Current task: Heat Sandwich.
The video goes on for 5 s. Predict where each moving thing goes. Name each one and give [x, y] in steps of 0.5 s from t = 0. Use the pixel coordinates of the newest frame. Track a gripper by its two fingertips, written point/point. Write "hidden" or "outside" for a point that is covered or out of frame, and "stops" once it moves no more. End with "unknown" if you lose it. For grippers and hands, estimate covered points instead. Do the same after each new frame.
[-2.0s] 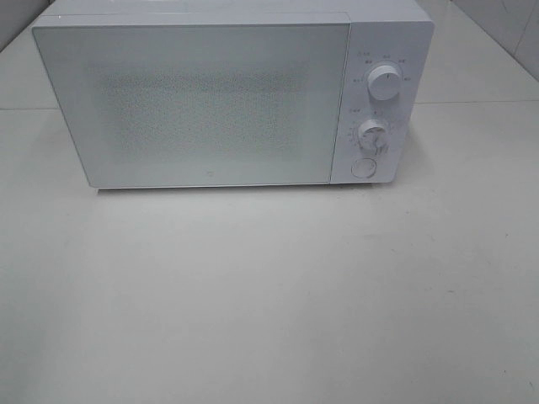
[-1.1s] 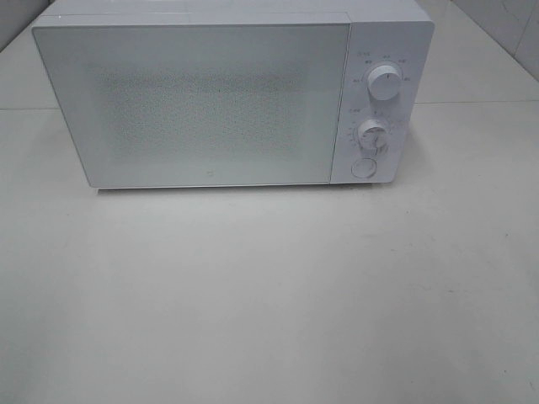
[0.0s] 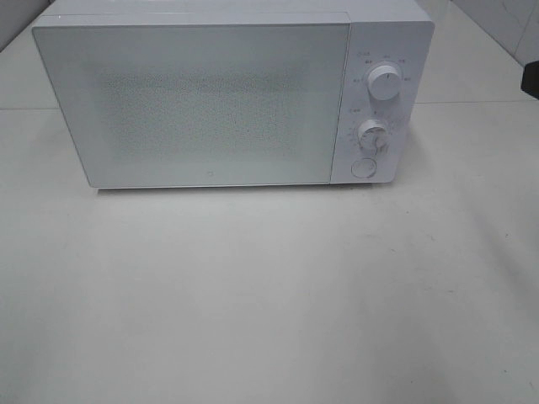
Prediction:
black robot gripper: [522, 88]/[527, 66] [478, 67]/[483, 49] [475, 111]/[477, 76] [442, 156]/[447, 118] [407, 200]/[416, 159] [385, 222]/[397, 182] [397, 209]/[397, 178] [410, 220]/[408, 189] [414, 218]/[413, 201] [402, 205]/[401, 199] [385, 192]/[384, 186]

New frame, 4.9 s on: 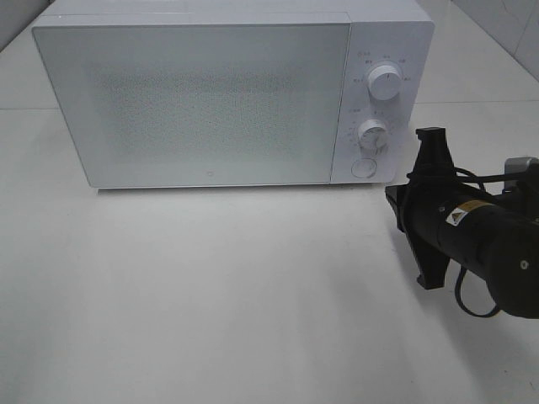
white microwave door: [200, 105] [200, 105] [200, 105] [200, 106] [200, 110] [159, 158] [131, 189] [123, 194] stops
black robot gripper: [387, 194]/[387, 189] [374, 183]/[373, 177] [360, 171]/[360, 166] [356, 168]/[356, 164] [355, 168]/[355, 164] [355, 168]/[355, 164] [356, 168]/[356, 164] [360, 168]/[360, 164] [374, 185]/[374, 181] [389, 202]/[387, 197] [398, 220]/[393, 213]

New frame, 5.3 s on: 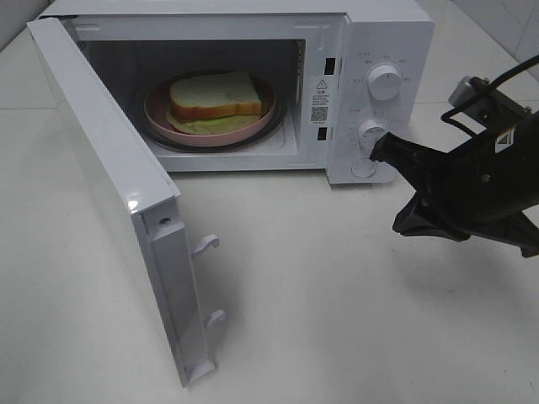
black robot gripper: [401, 234]/[393, 226] [425, 227]/[417, 211] [428, 237]/[426, 224] [432, 248]/[436, 237] [415, 236]/[428, 222] [365, 214]/[377, 197] [321, 194]/[334, 174] [282, 174]/[295, 151] [254, 166]/[266, 139] [228, 158]/[241, 129] [220, 155]/[231, 125]

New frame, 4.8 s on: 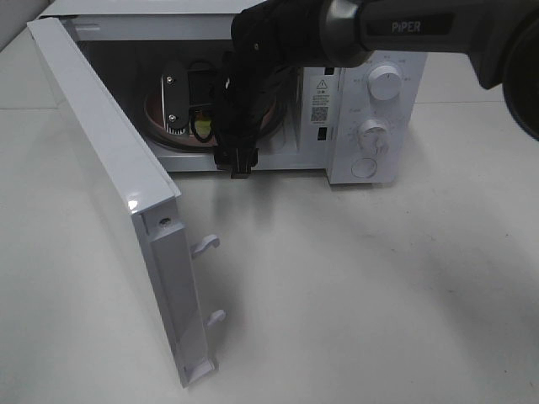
pink plate with sandwich: [211, 109] [211, 109] [227, 102] [228, 105] [228, 111] [223, 114] [224, 126] [235, 143] [258, 149] [284, 156] [325, 165]
black robot gripper: [216, 156]/[229, 125] [226, 155]/[234, 125] [235, 137]/[237, 128] [237, 140]/[240, 131] [241, 147]/[245, 137] [247, 151]/[252, 140] [263, 164]/[268, 152] [286, 184]/[291, 171] [315, 194]/[321, 181] [348, 206]/[353, 192] [393, 230]/[399, 214]

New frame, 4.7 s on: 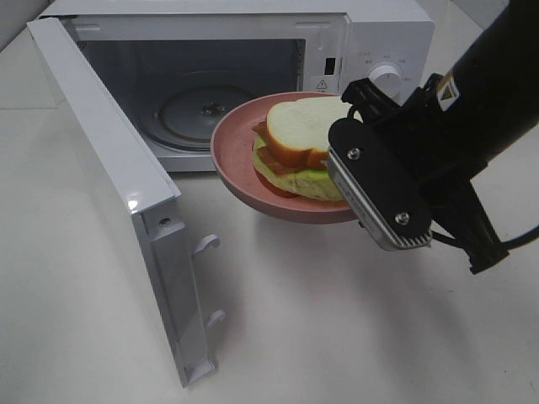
pink plate with sandwich: [298, 157] [343, 170] [404, 180] [472, 187] [512, 186] [536, 200] [532, 189] hidden hidden hidden [537, 224]
black robot gripper: [365, 214]/[371, 200] [411, 240]/[419, 224] [473, 254]/[480, 238] [528, 258]/[534, 243] [520, 253]/[526, 239] [522, 253]/[530, 239] [501, 234]/[509, 221] [504, 226]/[512, 214] [512, 221]/[520, 210] [508, 230]/[517, 219] [495, 248]/[505, 238]

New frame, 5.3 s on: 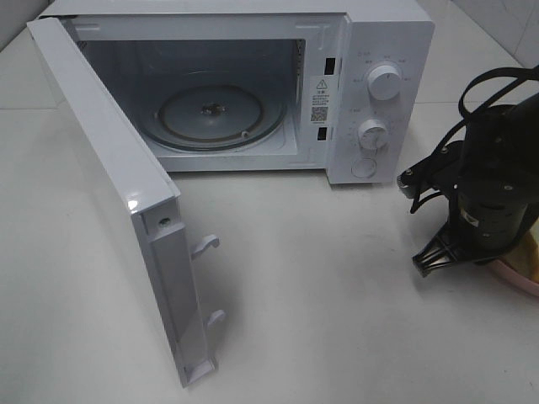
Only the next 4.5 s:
black robot gripper: [484, 260]/[494, 249] [486, 264]/[496, 252] [479, 269]/[501, 251] [485, 259]/[511, 237] [508, 246]/[526, 224] [529, 238]/[537, 217] outside outside outside outside

